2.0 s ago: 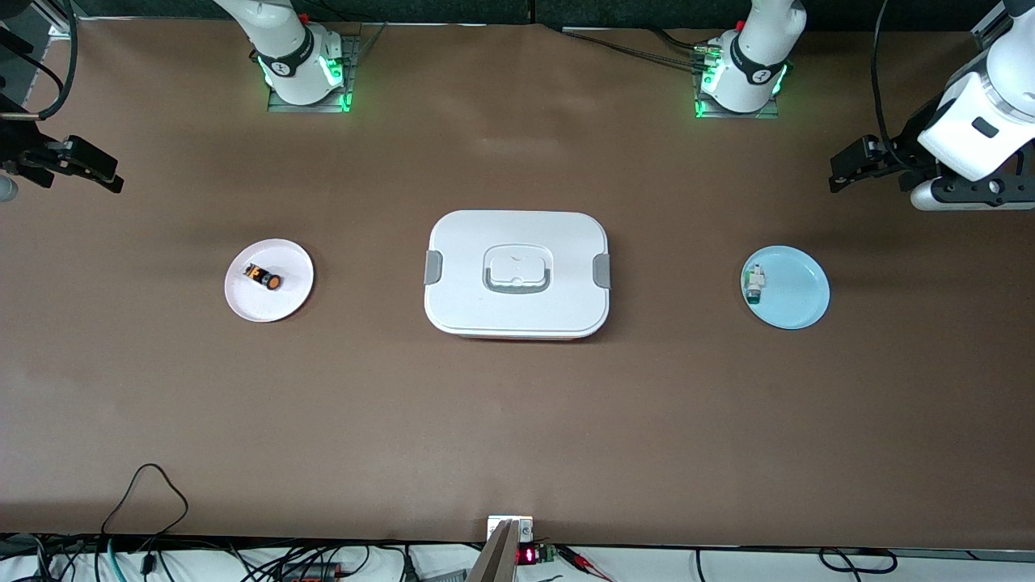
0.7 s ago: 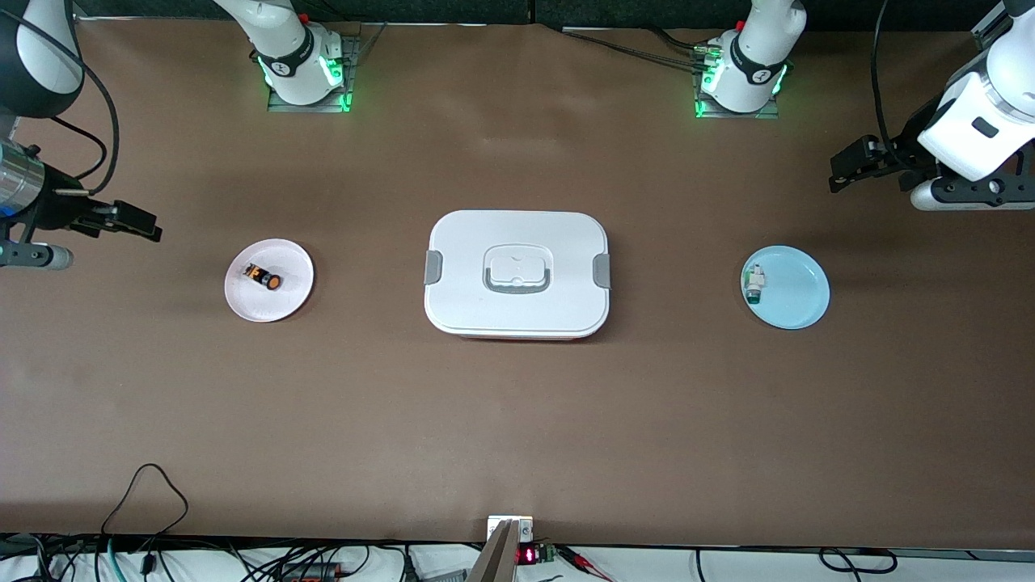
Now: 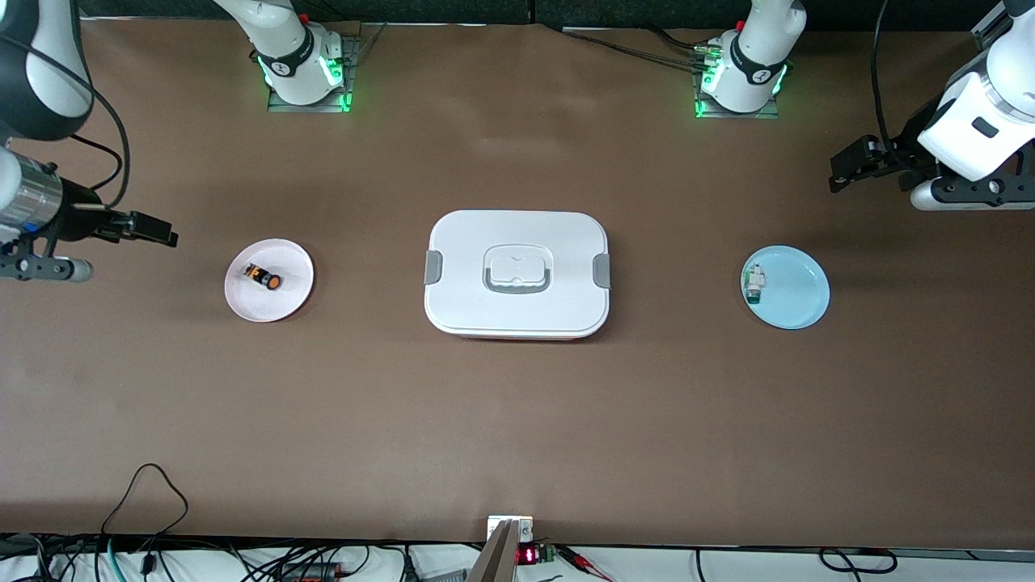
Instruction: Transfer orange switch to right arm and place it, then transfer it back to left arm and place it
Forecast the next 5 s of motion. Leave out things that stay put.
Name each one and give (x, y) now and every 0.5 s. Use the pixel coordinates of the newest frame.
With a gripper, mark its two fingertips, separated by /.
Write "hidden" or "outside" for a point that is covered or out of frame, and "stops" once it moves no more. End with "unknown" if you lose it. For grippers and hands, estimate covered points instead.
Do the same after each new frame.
robot's right gripper: (120, 238)/(173, 242) (167, 267)/(215, 273) (197, 264)/(240, 272) (222, 265)/(261, 277) (234, 274)/(271, 286) (231, 272)/(268, 286) (233, 272)/(269, 285) (242, 268)/(277, 282) (244, 267)/(278, 281) (249, 269)/(278, 281) (257, 276)/(284, 286)

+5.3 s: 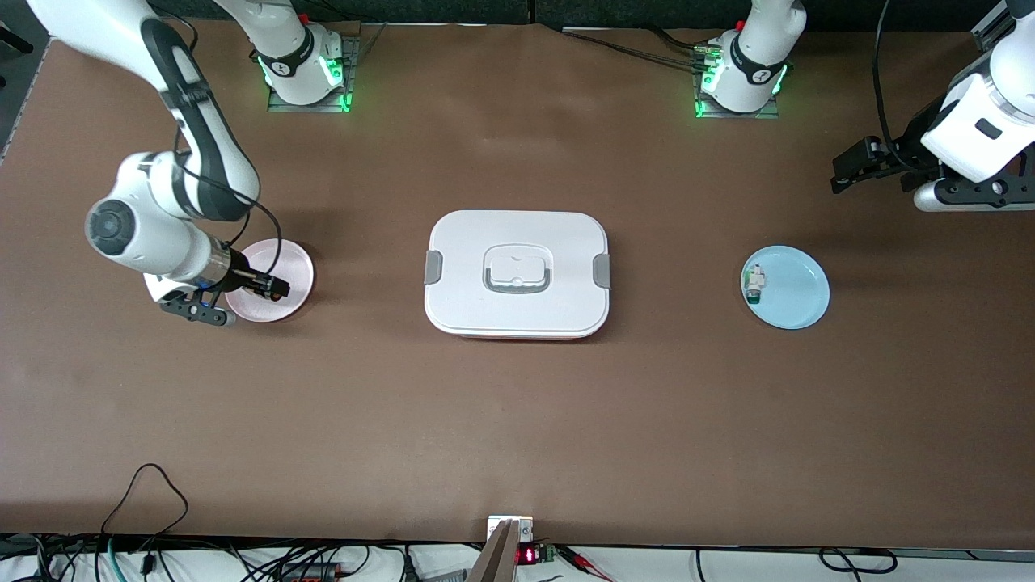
orange and black switch: (272, 286) (253, 275) (272, 273) (298, 270) (355, 257) (412, 246) (471, 237) (530, 227) (558, 234) stops
robot's left gripper: (834, 187)/(898, 186) (834, 187)/(898, 186) (834, 187)/(898, 186) (834, 187)/(898, 186) (817, 172)/(878, 173) (730, 145)/(770, 159) (678, 192)/(693, 199) (646, 247)/(648, 242) (582, 240)/(587, 233) (565, 249)/(572, 241) (560, 249)/(565, 243)
robot's right gripper: (253, 284)/(283, 292) (231, 280)/(269, 280) (241, 287)/(282, 263) (299, 292)/(325, 249) (363, 288)/(373, 237) (427, 277)/(430, 226) (515, 257)/(517, 204) (546, 256)/(552, 204) (569, 264)/(576, 213) stops

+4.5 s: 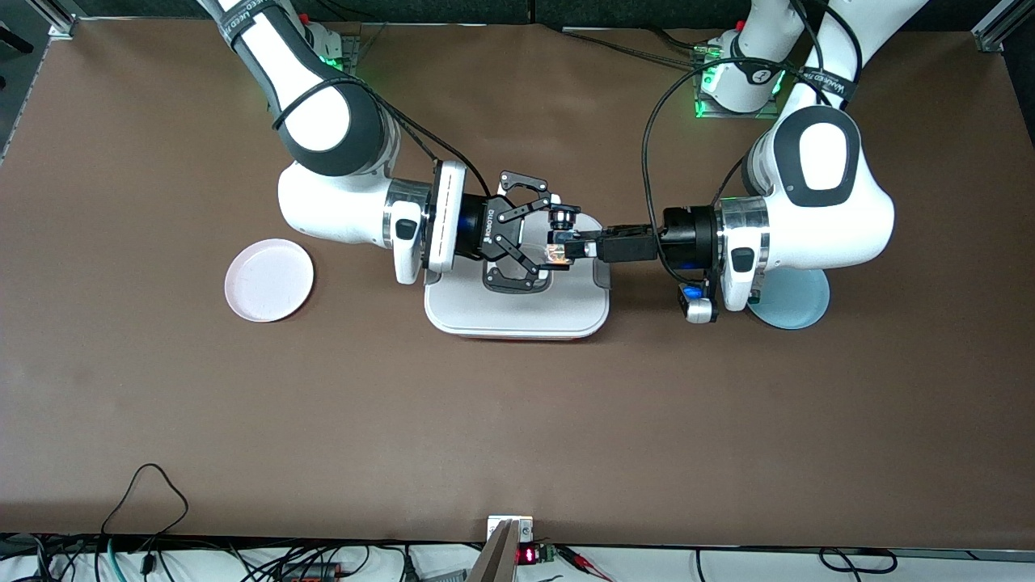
orange and black switch: (560, 236) (561, 235) (563, 235) (565, 237) (567, 239) (598, 237) (662, 231) hidden hidden (812, 275) (803, 281)
robot's left gripper: (565, 250)/(572, 242) (559, 248)/(564, 243) (544, 246)/(548, 244) (545, 247)/(548, 244) (548, 250)/(552, 247) (568, 244)/(574, 246) (641, 226)/(651, 236) (730, 224)/(738, 241) (793, 244)/(794, 263) (810, 268)/(809, 285) (790, 276)/(790, 292)
robot's right gripper: (571, 266)/(579, 215) (573, 264)/(581, 213) (574, 264)/(582, 212) (574, 264)/(583, 213) (567, 273)/(578, 206) (525, 303)/(540, 236) (433, 337)/(454, 275) (368, 341)/(393, 290) (321, 307)/(351, 276) (274, 273)/(316, 257) (222, 232)/(276, 222)

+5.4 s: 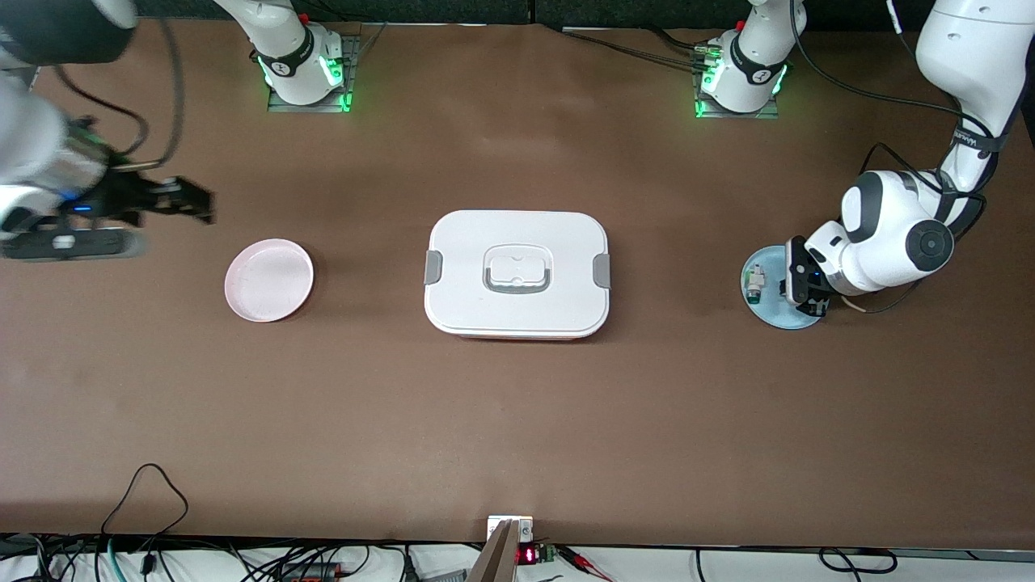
robot's left gripper: (789, 283)/(789, 298) (789, 285)/(790, 299) (789, 280)/(791, 304) (791, 270)/(795, 310) (798, 267)/(803, 308) (825, 264)/(841, 307) (836, 252)/(874, 288) (862, 242)/(917, 262) (887, 224)/(950, 231) (861, 199)/(928, 207) (857, 184)/(923, 192)
robot's right gripper: (141, 221)/(206, 219) (55, 233)/(126, 241) (41, 245)/(107, 256) (49, 235)/(113, 245) (41, 218)/(106, 228) (52, 219)/(116, 224) (52, 216)/(115, 223) (49, 213)/(113, 218) (46, 206)/(110, 211) stops

